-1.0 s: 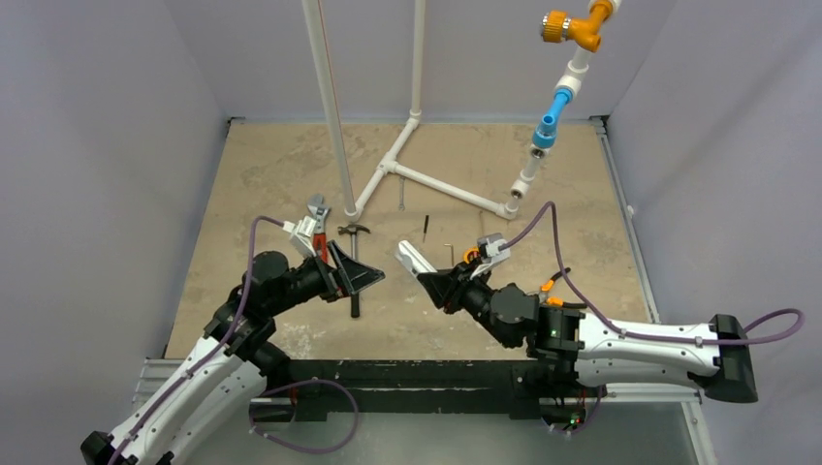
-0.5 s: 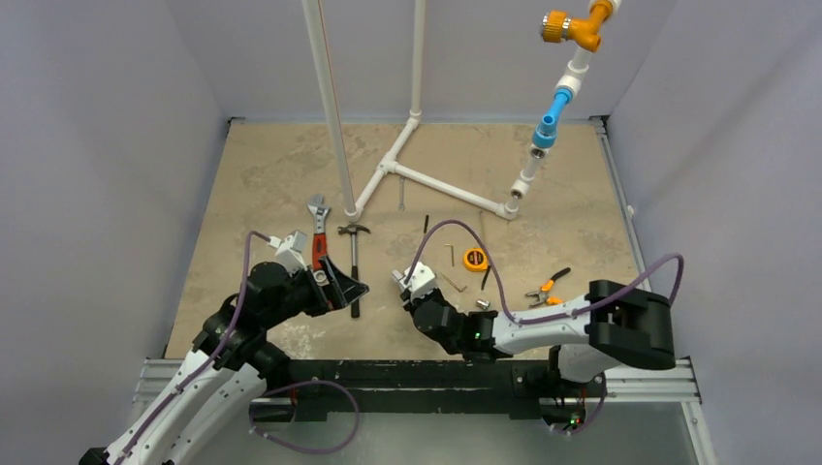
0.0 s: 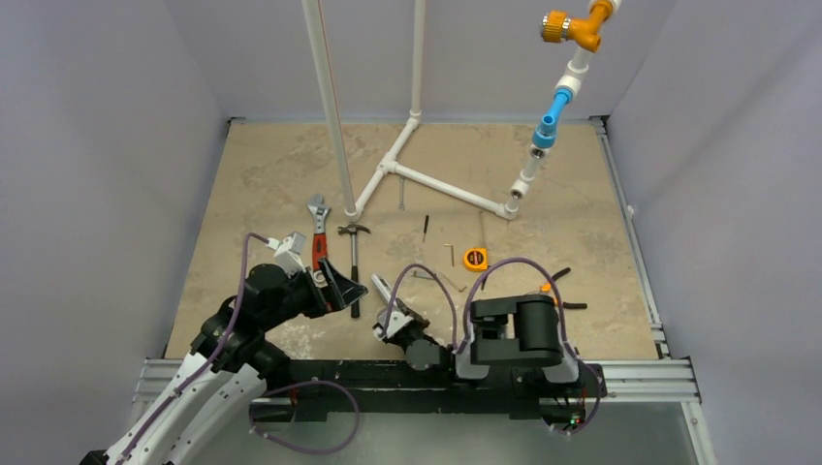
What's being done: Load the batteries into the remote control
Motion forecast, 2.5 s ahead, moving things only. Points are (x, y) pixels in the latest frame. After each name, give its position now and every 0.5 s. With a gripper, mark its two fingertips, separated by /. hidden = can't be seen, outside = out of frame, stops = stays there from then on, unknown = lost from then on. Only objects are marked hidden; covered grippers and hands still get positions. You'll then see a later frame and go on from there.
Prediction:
white remote control: (389, 297) (382, 311) stops
robot's left gripper: (339, 295)/(365, 288) (338, 296)/(364, 290) (337, 298)/(363, 292) (329, 299)/(358, 295) (321, 297)/(351, 293) unknown
robot's right gripper: (388, 305)/(393, 301) (378, 320)/(391, 309) (365, 332)/(389, 307) (403, 289)/(431, 276) (448, 284)/(476, 281) unknown

